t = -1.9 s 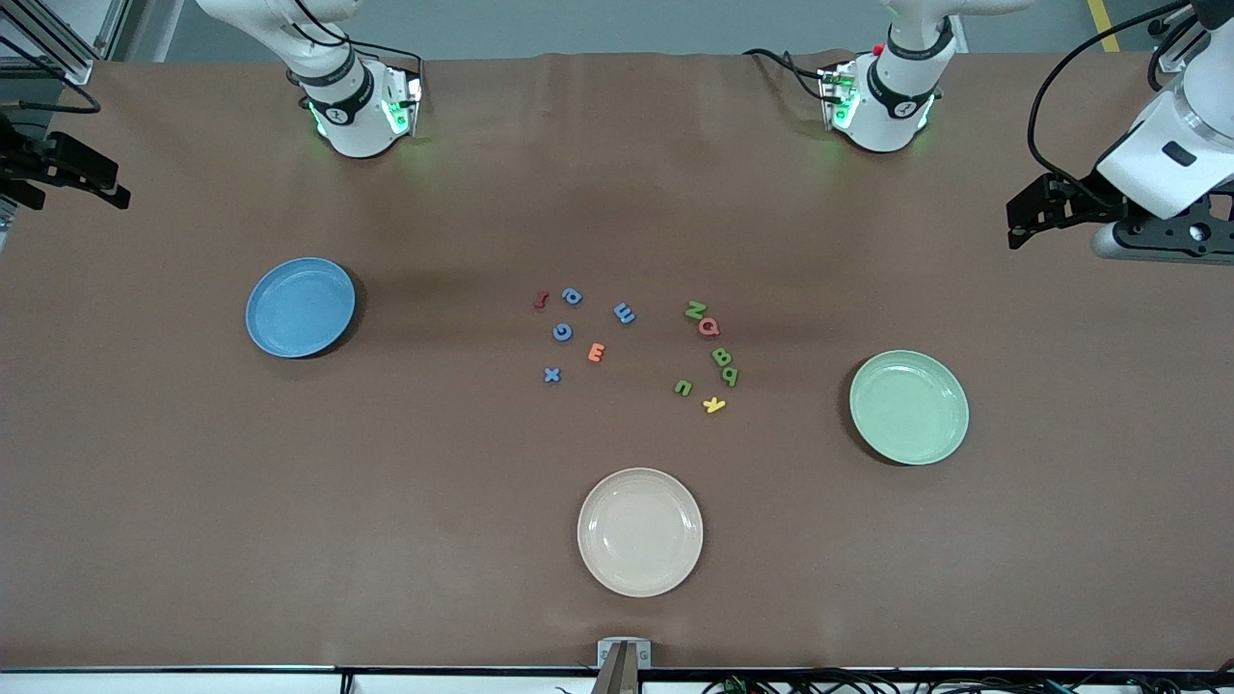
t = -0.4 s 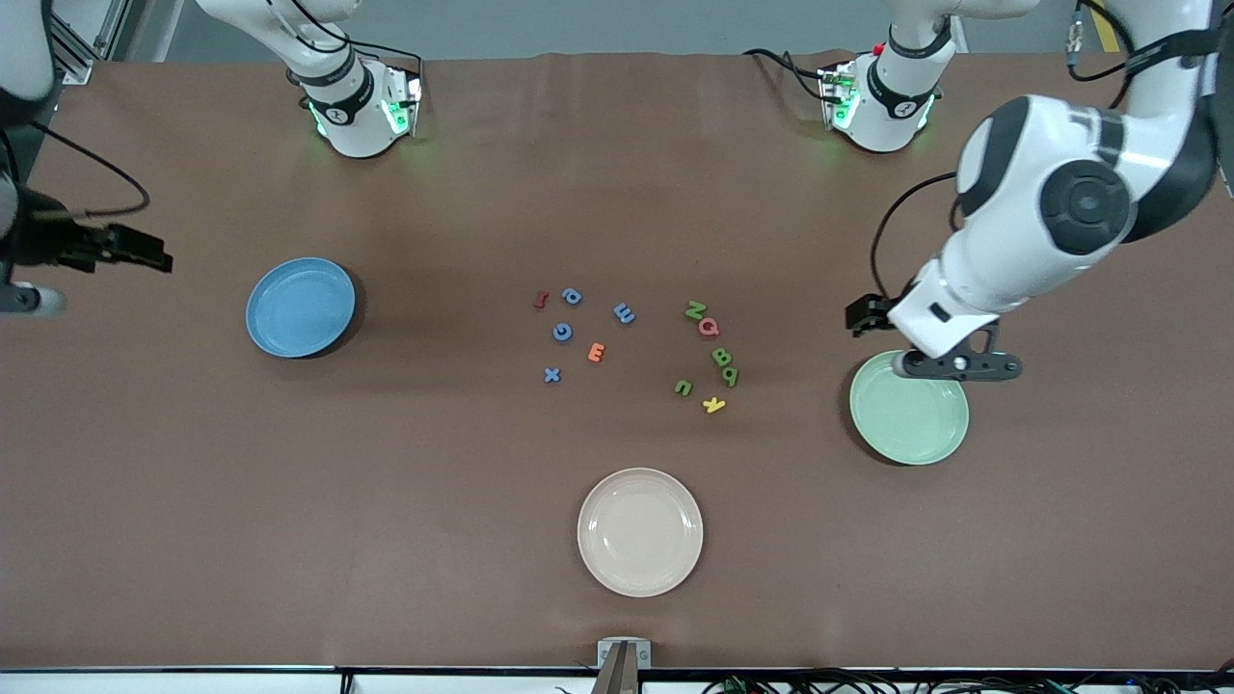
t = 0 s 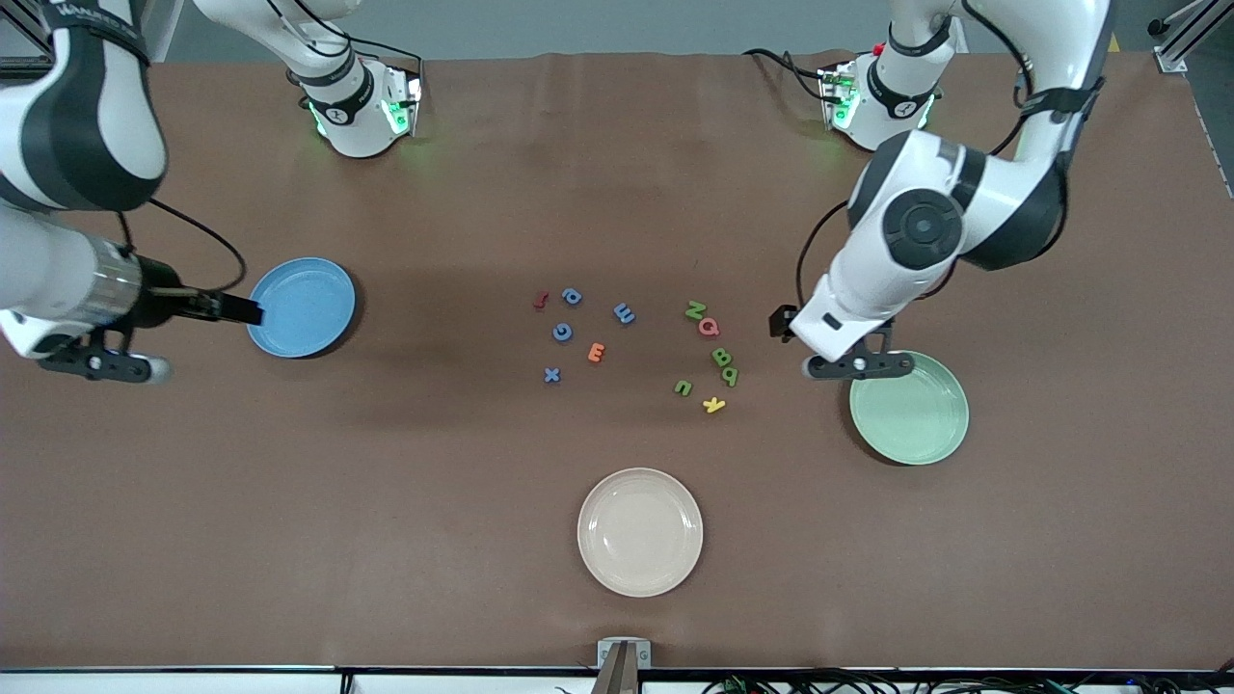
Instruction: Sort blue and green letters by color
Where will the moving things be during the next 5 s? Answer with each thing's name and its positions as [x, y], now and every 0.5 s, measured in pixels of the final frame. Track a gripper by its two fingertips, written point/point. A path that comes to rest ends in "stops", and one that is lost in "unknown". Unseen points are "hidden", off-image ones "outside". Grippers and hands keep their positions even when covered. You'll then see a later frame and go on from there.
robot's left gripper: [787, 337]/[846, 335] [731, 341]/[777, 337] [712, 353]/[750, 351] [710, 361]/[742, 355] [714, 362]/[738, 351] [717, 361]/[729, 355] [728, 366]/[741, 359] [806, 375]/[821, 368] [881, 386]/[896, 380] [929, 392]/[945, 387] [975, 391]/[991, 388]
robot's right gripper: [194, 309]/[257, 316] [365, 346]/[419, 362] [483, 337]/[526, 363] [510, 331]/[540, 353] [540, 328]/[567, 349] [550, 326]/[576, 347] [556, 327]/[576, 342] [557, 329]/[570, 339] [530, 330]/[545, 341] [433, 337]/[450, 346] [347, 326]/[366, 331]

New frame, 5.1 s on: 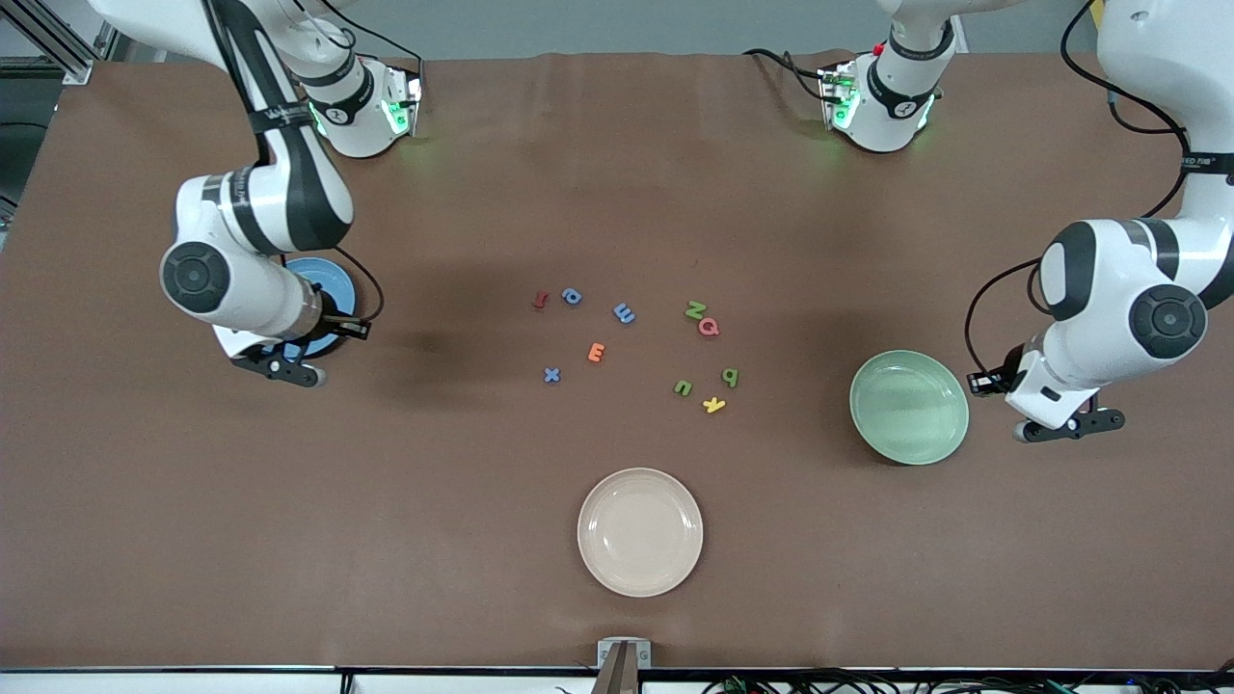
robot's left gripper: [978, 391]/[995, 388] [984, 394]/[1000, 393] [944, 403]/[960, 403] [916, 411]/[955, 408] [864, 400]/[913, 402] [776, 382]/[810, 387] [727, 372]/[757, 375] [717, 373]/[746, 377] [723, 375]/[738, 377] [761, 393]/[776, 394] [872, 416]/[889, 418]
robot's right gripper: [341, 326]/[360, 331] [293, 336]/[311, 338] [300, 319]/[317, 321] [298, 316]/[325, 319] [328, 312]/[375, 320] [460, 282]/[503, 304] [532, 284]/[569, 311] [558, 297]/[583, 317] [559, 291]/[585, 311] stops

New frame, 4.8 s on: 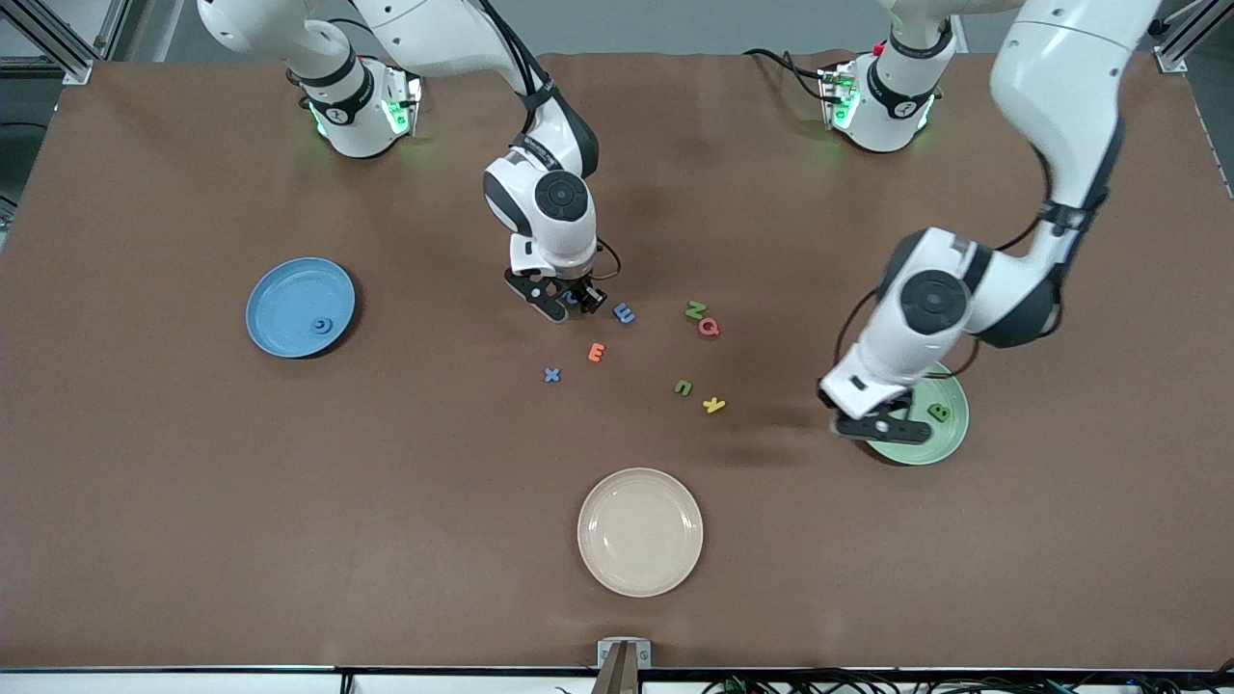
blue lowercase letter g: [571, 297] hidden hidden hidden hidden hidden hidden hidden [291, 303] stops
robot's left gripper: [840, 412]/[857, 414] [907, 414]/[924, 415] [937, 416]/[953, 417] [935, 414]/[951, 415] [936, 414]/[957, 415] [909, 420]/[963, 421] [834, 417]/[888, 412] [730, 403]/[775, 388] [677, 400]/[706, 377] [676, 400]/[696, 375] [681, 395]/[690, 384]
robot's right gripper: [562, 289]/[585, 307] [568, 294]/[581, 305] [527, 291]/[542, 303] [409, 296]/[427, 305] [315, 296]/[336, 302] [267, 291]/[292, 296] [264, 290]/[317, 300] [343, 311]/[396, 327] [432, 346]/[480, 362] [509, 357]/[557, 363] [532, 366]/[567, 369]

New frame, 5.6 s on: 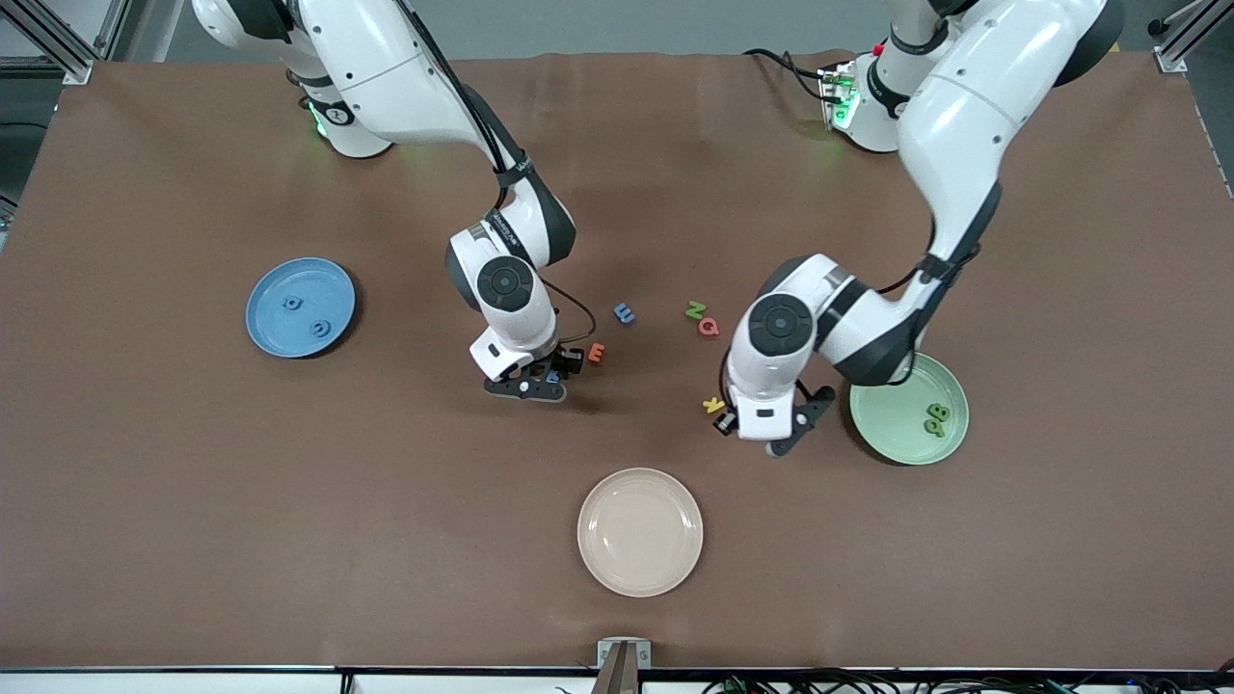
blue letter x: [551, 374] hidden hidden hidden hidden hidden hidden [308, 297] hidden hidden [308, 297]
robot's left gripper: [736, 421]/[746, 410] [813, 438]/[825, 429] [885, 439]/[898, 431] [923, 434]/[936, 427] [942, 424]/[956, 418] [930, 427]/[964, 414] [897, 430]/[946, 411] [805, 411]/[851, 386] [757, 396]/[797, 362] [734, 387]/[768, 349] [716, 382]/[748, 343]
robot's right gripper: [534, 370]/[565, 374] [541, 375]/[561, 377] [536, 375]/[551, 377] [435, 345]/[450, 346] [307, 316]/[322, 313] [279, 303]/[299, 299] [260, 311]/[312, 300] [342, 309]/[398, 313] [398, 312]/[452, 324] [373, 328]/[426, 348] [406, 321]/[458, 344]

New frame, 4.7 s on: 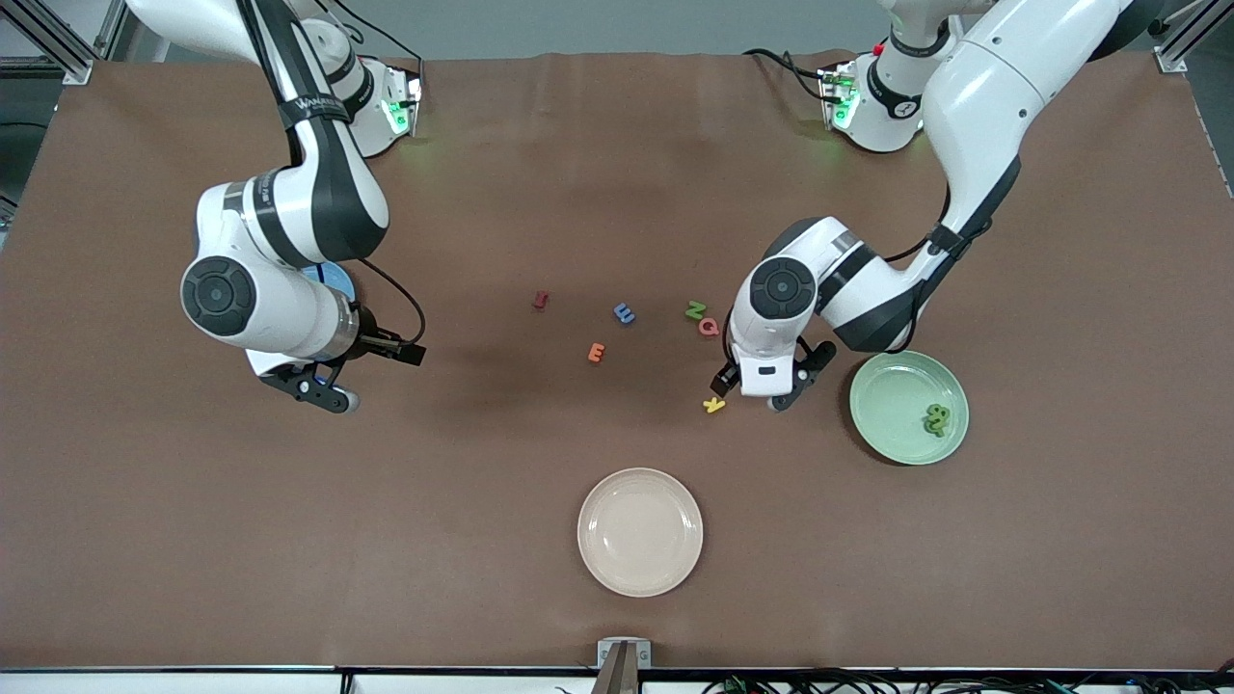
robot's left gripper: [727, 384]/[761, 346] [711, 381]/[741, 342] [702, 380]/[730, 340] [698, 378]/[725, 338] [691, 376]/[718, 335] [690, 376]/[716, 336] [686, 376]/[713, 336] [686, 366]/[710, 326] [690, 355]/[707, 313] [686, 338]/[699, 299] [685, 325]/[698, 290]
robot's right gripper: [365, 331]/[418, 352] [438, 315]/[488, 339] [526, 301]/[563, 337] [572, 307]/[607, 340] [591, 302]/[623, 332] [599, 309]/[623, 331] [605, 310]/[628, 333] [610, 306]/[633, 328] [617, 310]/[631, 323] [596, 313]/[612, 326] [504, 325]/[524, 337]

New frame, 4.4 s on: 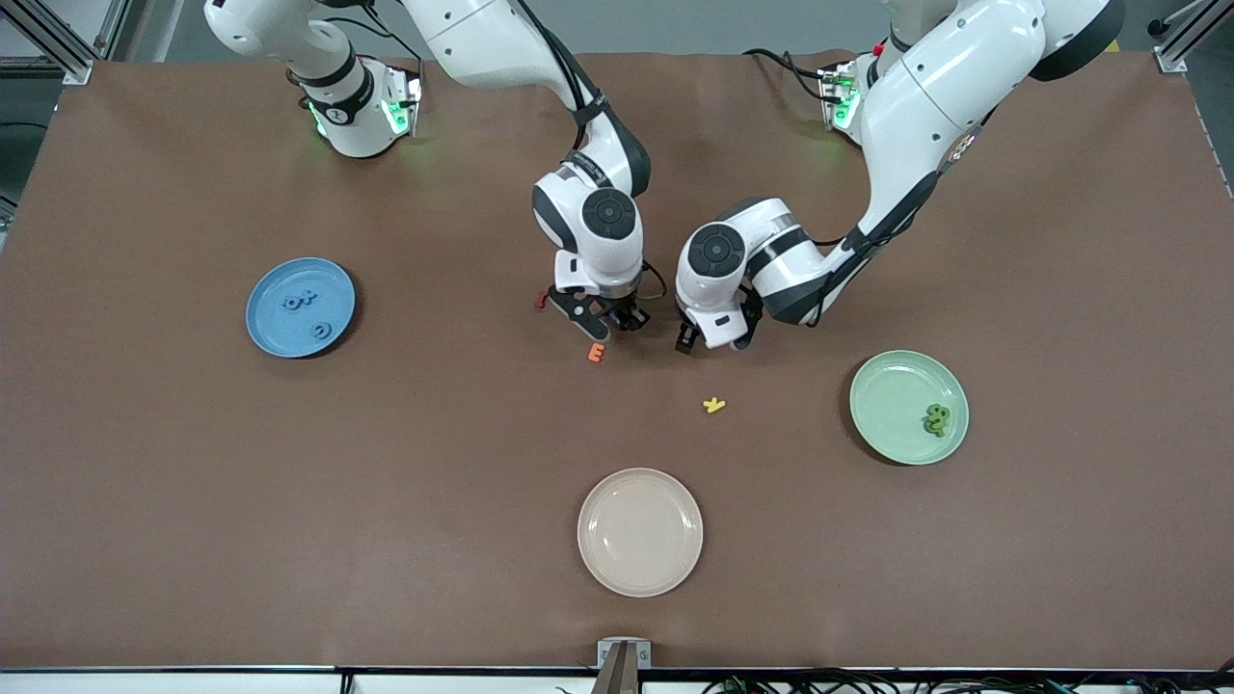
green letter N: hidden hidden hidden hidden hidden hidden hidden hidden [742, 384] [784, 403] [831, 420]
robot's left gripper: [685, 341]/[700, 302] [685, 329]/[698, 293] [687, 321]/[700, 289] [689, 321]/[699, 298] [691, 317]/[697, 303] [689, 332]/[695, 317] [696, 357]/[703, 343] [706, 374]/[715, 360] [730, 389]/[741, 376] [768, 409]/[780, 396] [816, 427]/[830, 415]
robot's right gripper: [608, 311]/[623, 324] [529, 324]/[547, 337] [384, 323]/[407, 332] [313, 308]/[336, 314] [294, 304]/[316, 308] [261, 301]/[304, 311] [253, 304]/[303, 314] [204, 309]/[263, 316] [142, 307]/[211, 310] [98, 309]/[172, 311] [94, 309]/[170, 311]

